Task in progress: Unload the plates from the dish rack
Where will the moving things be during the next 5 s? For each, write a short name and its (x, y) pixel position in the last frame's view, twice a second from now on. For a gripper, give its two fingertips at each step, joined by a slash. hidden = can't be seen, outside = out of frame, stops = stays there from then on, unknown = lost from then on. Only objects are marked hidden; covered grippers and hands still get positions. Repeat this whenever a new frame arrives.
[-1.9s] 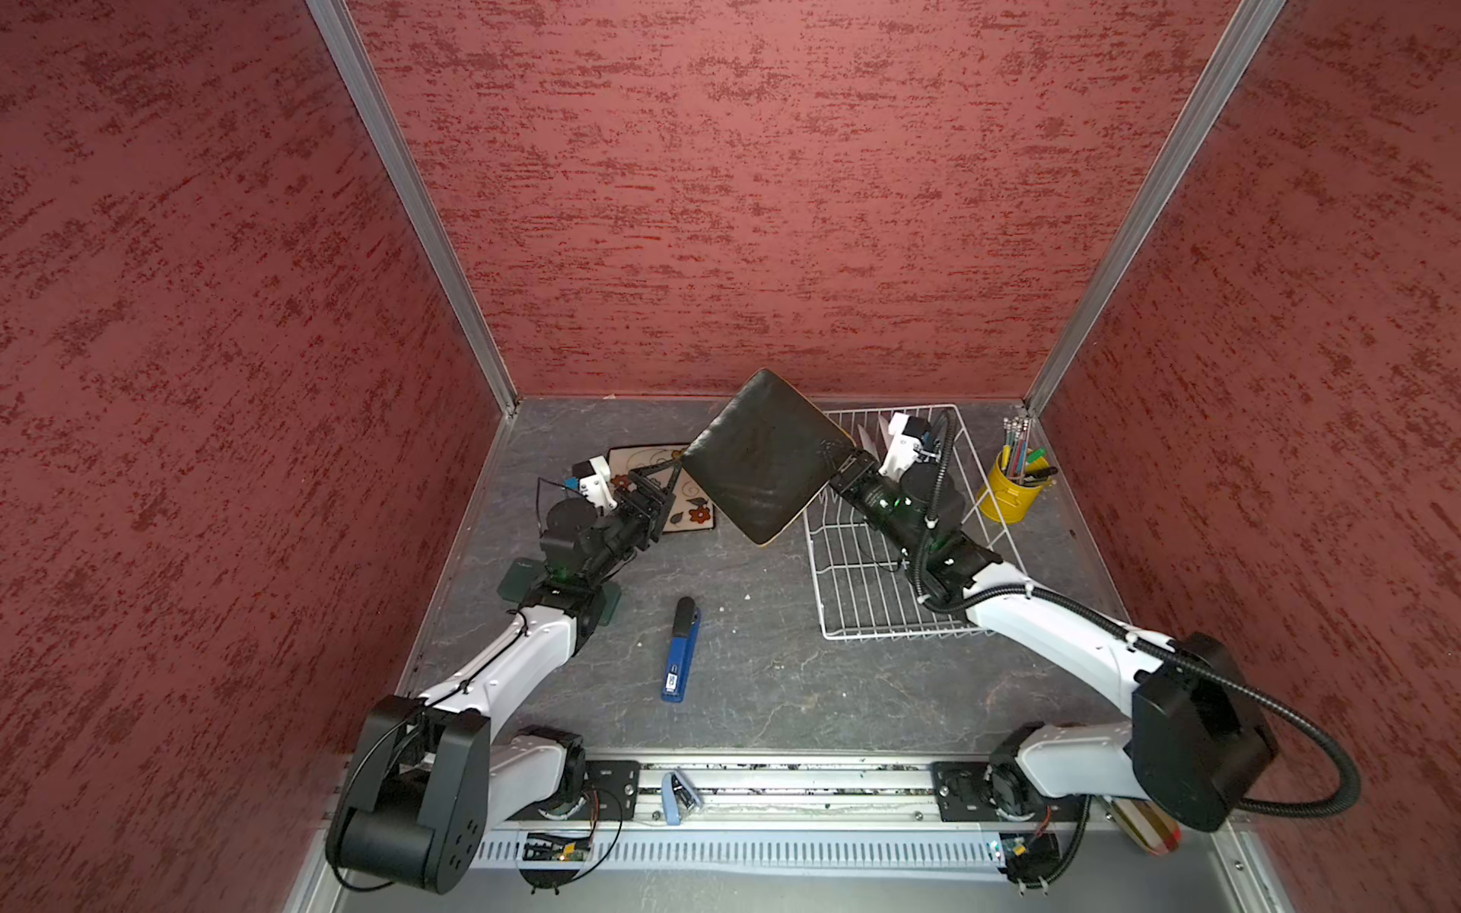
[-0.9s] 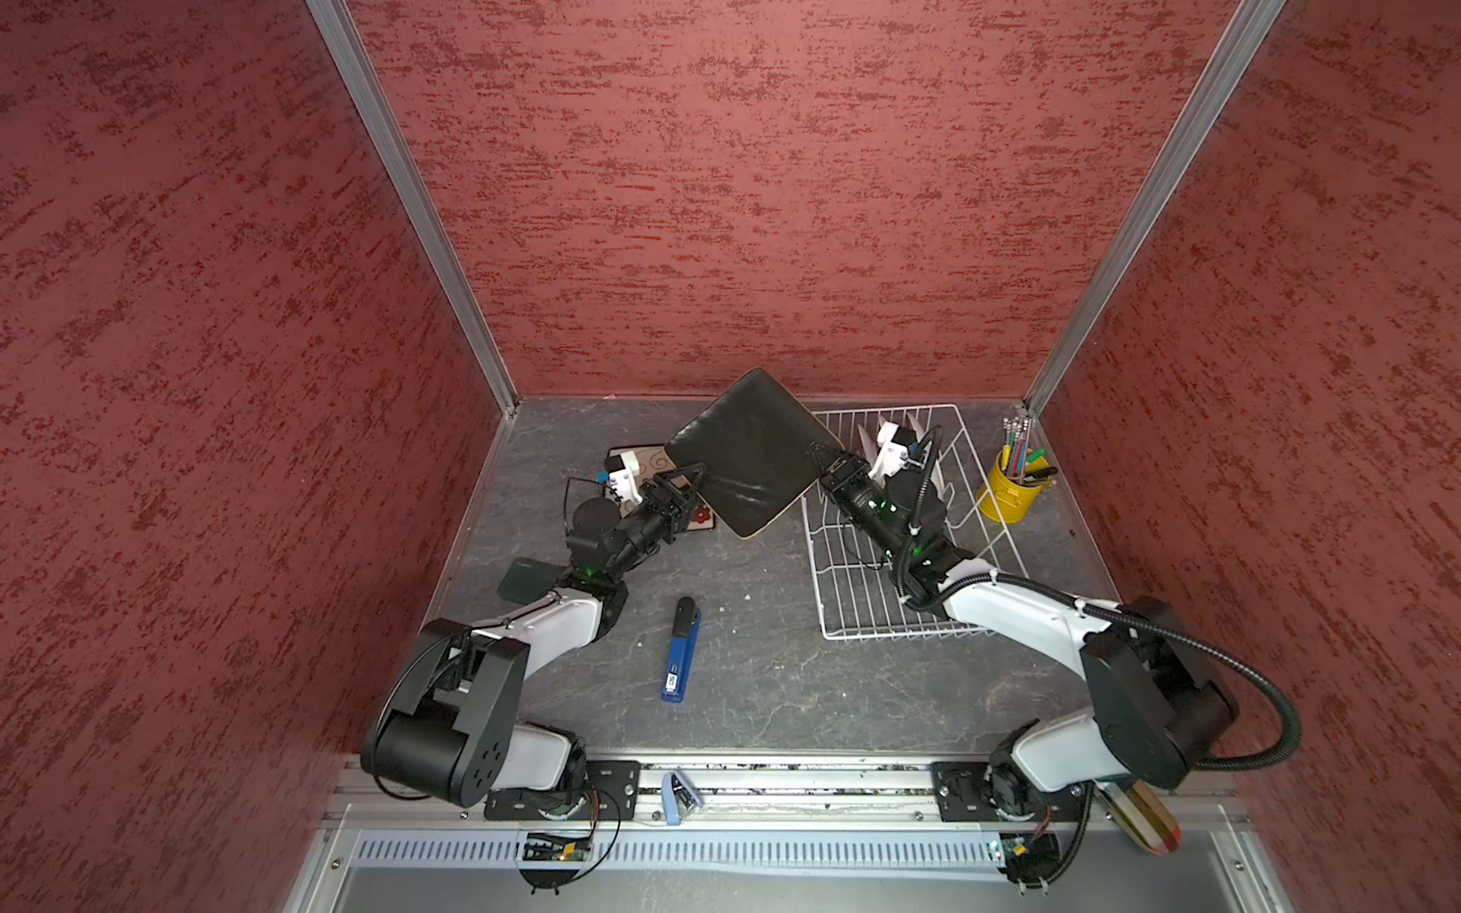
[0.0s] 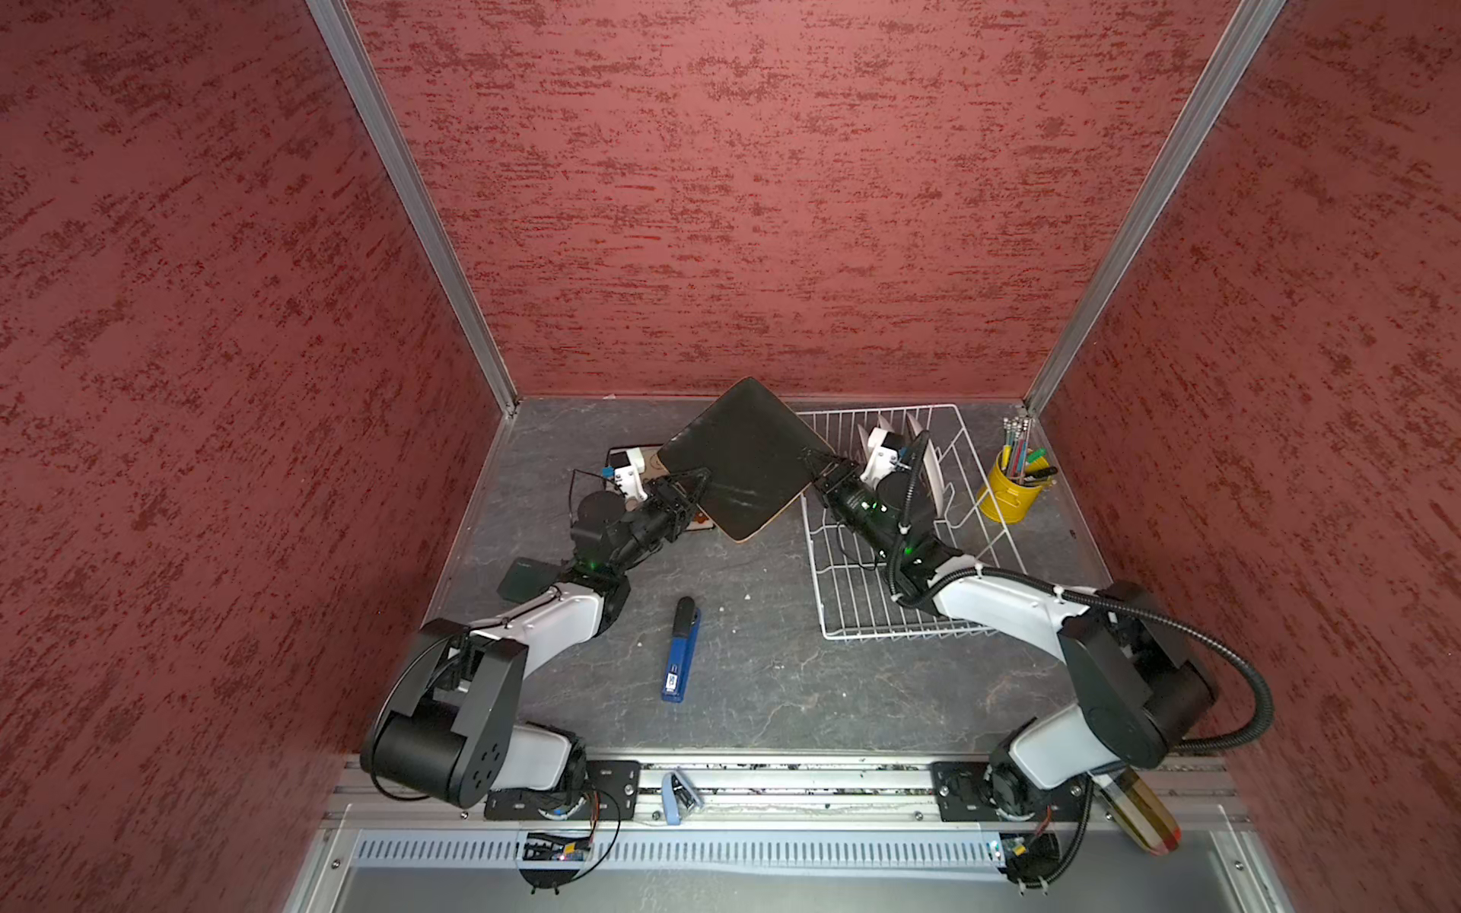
black square plate: (746, 456) (742, 456) (727, 463) (689, 473) (651, 488) (648, 502) (650, 497) (655, 491) stops
robot's left gripper: (708, 479)/(710, 471) (709, 476)/(710, 472) (695, 481)/(696, 478) (659, 501)/(659, 496) (631, 516)/(631, 512) (630, 533)/(630, 529) (638, 528)/(638, 524) (646, 522)/(645, 517) (653, 527)/(648, 495) (653, 528)/(651, 487) (656, 529)/(653, 485)
robot's right gripper: (805, 448)/(806, 451) (803, 446)/(804, 449) (805, 427)/(809, 448) (850, 402)/(849, 423) (873, 403)/(876, 424) (884, 400)/(889, 422) (895, 402)/(900, 425) (907, 404)/(910, 428) (910, 406)/(914, 430) stops

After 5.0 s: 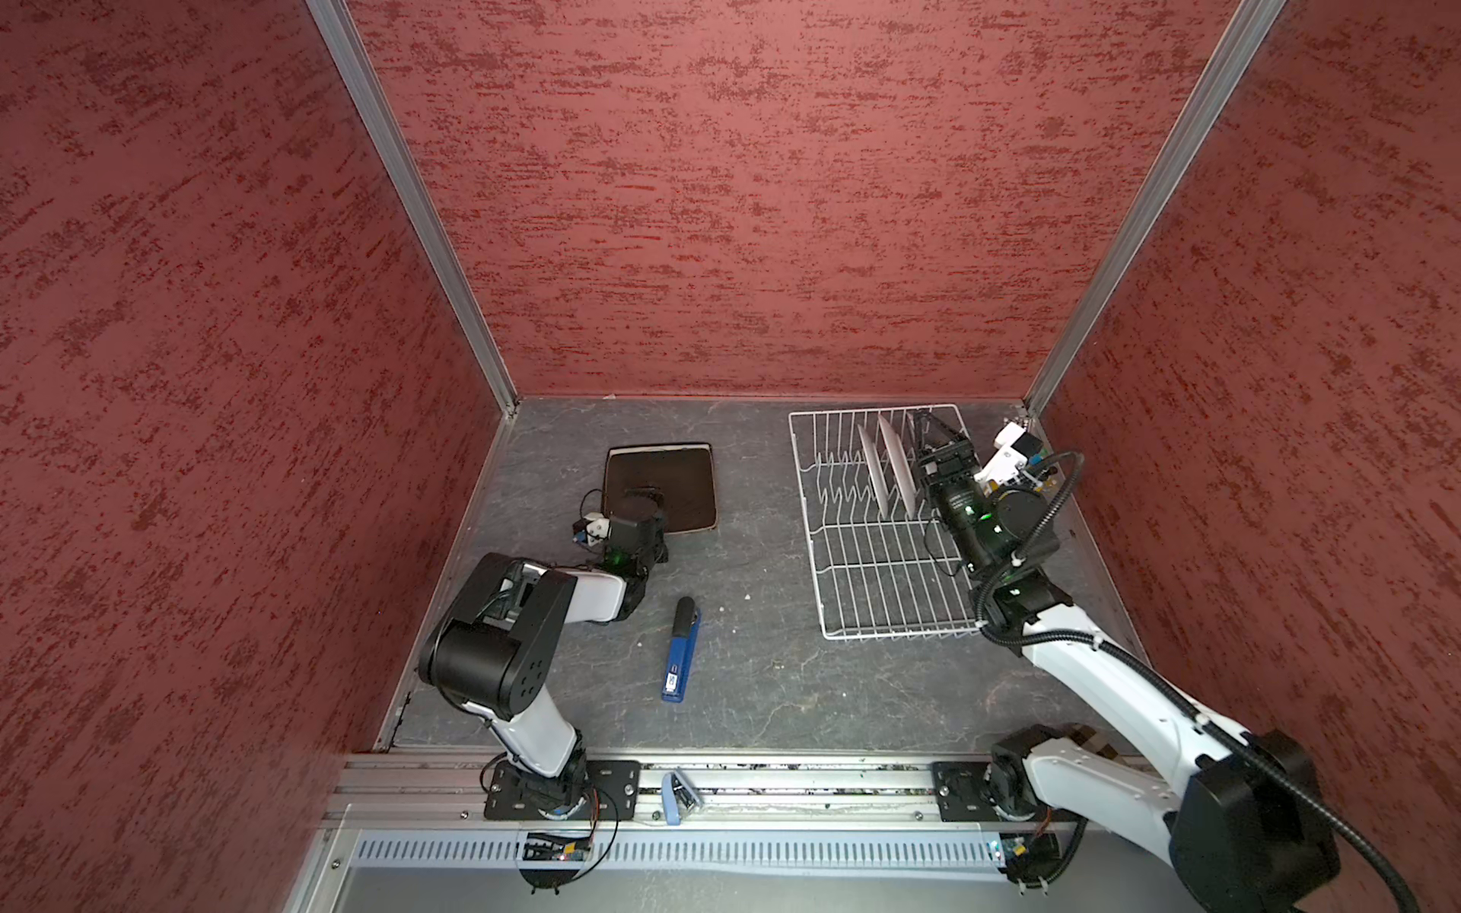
robot's left gripper: (656, 529)/(653, 485) (655, 532)/(653, 486) (653, 540)/(652, 492) (644, 535)/(649, 487) (644, 535)/(649, 488) (640, 532)/(646, 485) (652, 528)/(659, 482) (647, 528)/(660, 483) (658, 493)/(687, 459) (682, 492)/(712, 462) (697, 497)/(725, 467)
robot's right gripper: (919, 412)/(921, 436) (916, 413)/(919, 437) (916, 415)/(919, 439) (918, 418)/(920, 442) (920, 418)/(922, 442) (919, 419)/(922, 443) (924, 421)/(926, 446) (916, 441)/(932, 467) (921, 442)/(964, 461) (919, 455)/(971, 465) (904, 442)/(956, 447)

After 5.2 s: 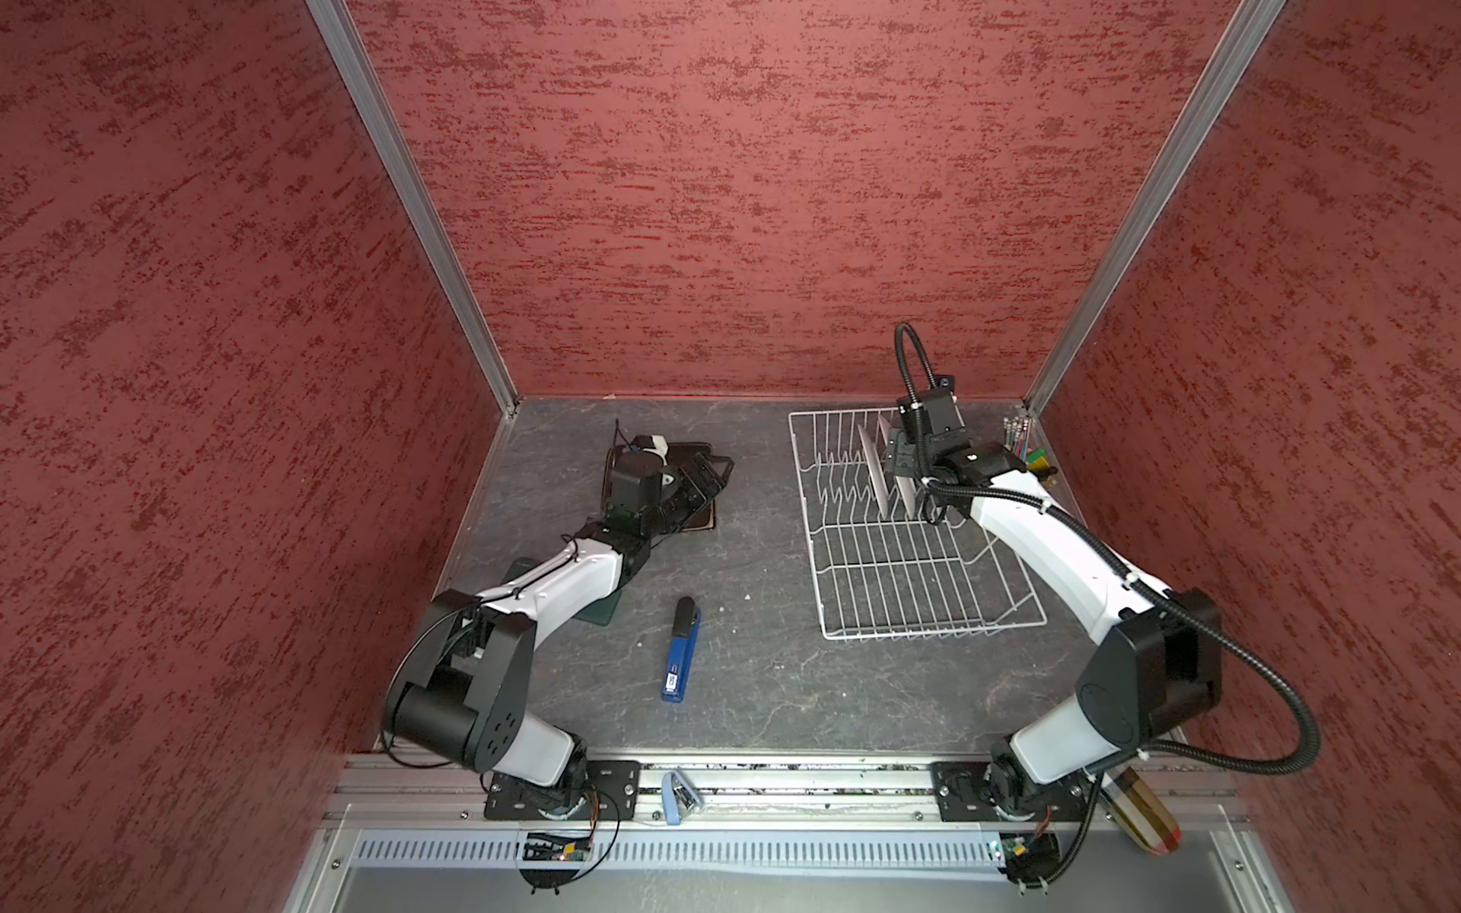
black square plate: (657, 486) (657, 486) (657, 486) (657, 486) (657, 486) (655, 486) (651, 486) (632, 484) (623, 484) stops
cream floral square plate: (660, 486) (660, 486) (660, 486) (660, 486) (660, 486) (655, 488) (651, 488) (632, 487) (623, 486) stops
robot's left gripper: (702, 493)/(732, 463) (723, 473)/(763, 452) (726, 488)/(769, 472) (722, 492)/(768, 482) (719, 491)/(765, 481) (716, 487)/(762, 476) (711, 481)/(757, 473) (694, 482)/(741, 476) (676, 480)/(722, 473) (681, 459)/(729, 450) (712, 465)/(761, 456)
robot's right gripper: (903, 444)/(955, 449) (898, 440)/(951, 447) (914, 434)/(969, 445) (915, 438)/(969, 449) (918, 436)/(973, 448) (923, 437)/(979, 450) (923, 437)/(979, 450) (924, 436)/(980, 450) (919, 442)/(975, 454) (901, 464)/(950, 466) (896, 458)/(927, 459)

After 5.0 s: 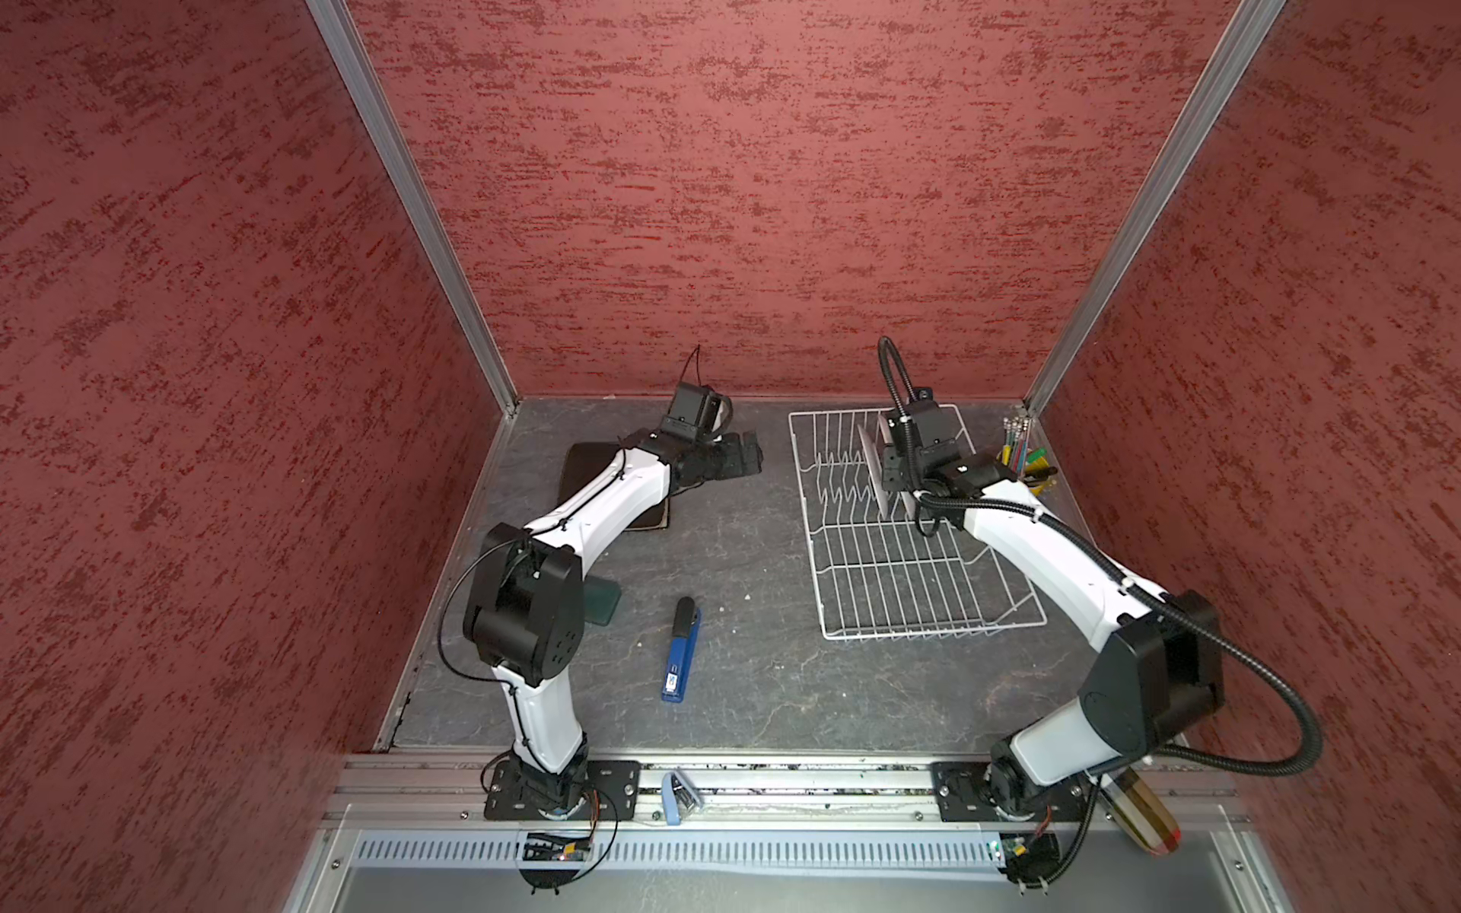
white round plate with red lettering: (897, 463) (897, 463) (897, 463) (897, 463) (897, 463) (897, 460) (902, 446) (910, 425) (918, 404) (877, 429) (853, 446)
robot's left gripper: (712, 465)/(761, 456) (729, 484)/(779, 477) (744, 497)/(793, 491) (744, 507)/(792, 497) (745, 515)/(794, 504) (744, 510)/(793, 500) (744, 514)/(794, 505) (750, 516)/(799, 508) (760, 505)/(805, 498) (778, 489)/(812, 483) (780, 474)/(800, 465)
robot's right gripper: (896, 458)/(928, 459) (888, 464)/(907, 462) (894, 464)/(912, 461) (898, 462)/(915, 459) (906, 466)/(914, 464) (907, 468)/(912, 466) (915, 449)/(921, 448) (913, 433)/(919, 432) (932, 422)/(939, 423) (883, 448)/(888, 450) (870, 466)/(874, 467)

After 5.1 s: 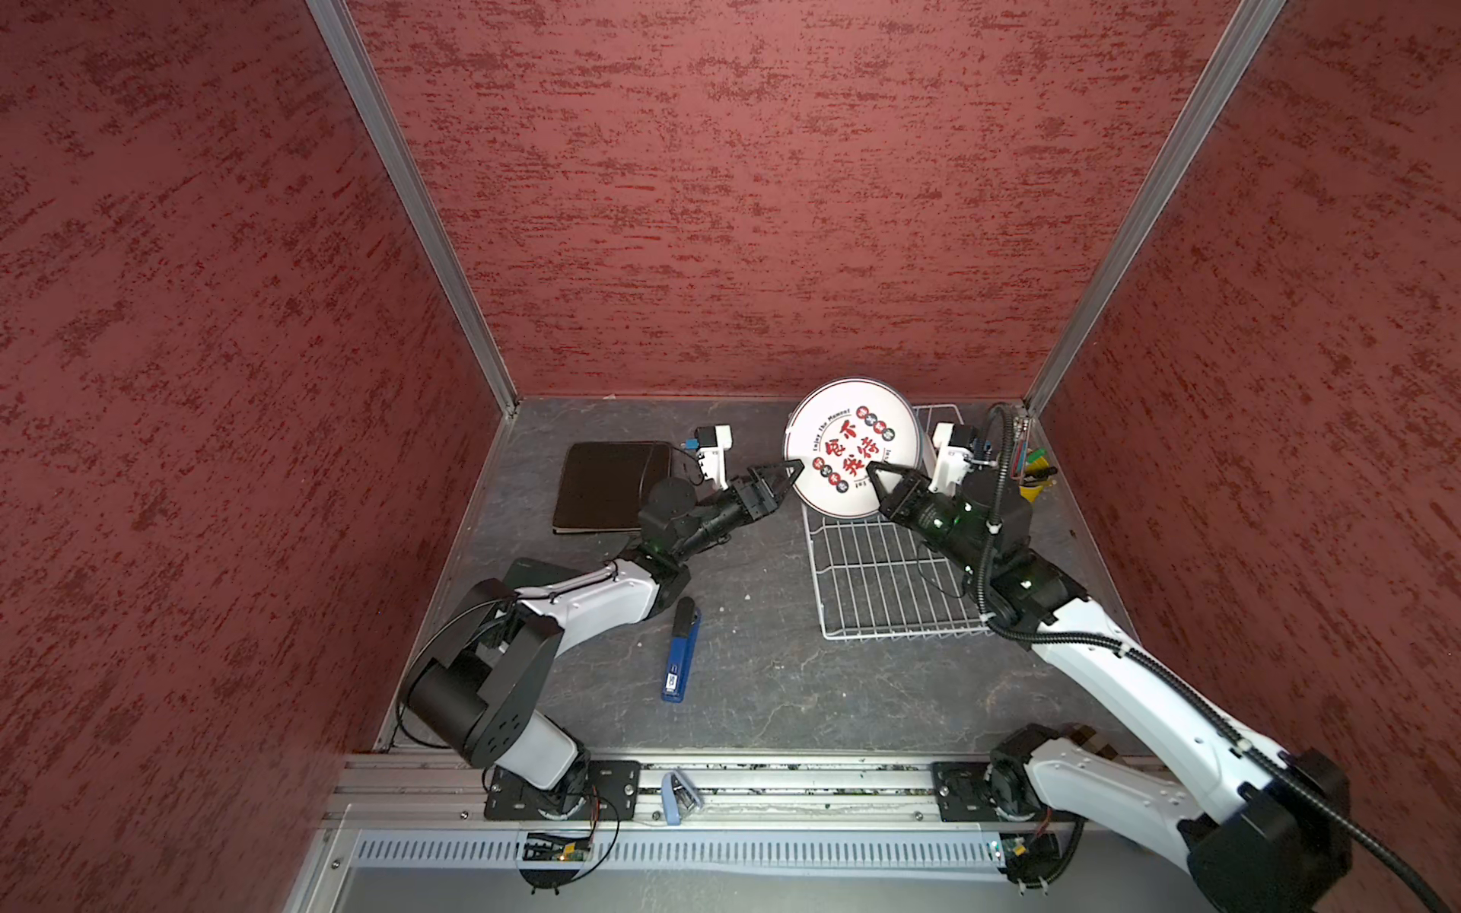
white round plate with red lettering: (851, 447) (838, 456) (829, 461) (829, 470) (804, 468) (749, 459) (717, 482) (720, 484) (727, 482) (736, 486) (739, 491)
robot's left gripper: (783, 474)/(801, 465) (784, 468)/(791, 462) (783, 467)/(784, 465) (783, 473)/(784, 472) (761, 473)/(762, 472) (711, 472)/(711, 471) (684, 500)/(684, 498) (684, 499)/(685, 497) (695, 495)/(696, 493) (701, 501)/(703, 499) (705, 502)/(707, 500)
robot's right gripper: (869, 466)/(872, 468) (856, 475)/(859, 477) (847, 477)/(850, 479) (844, 468)/(863, 478) (863, 461)/(888, 475) (872, 462)/(900, 477) (870, 463)/(898, 478) (867, 466)/(897, 481) stops

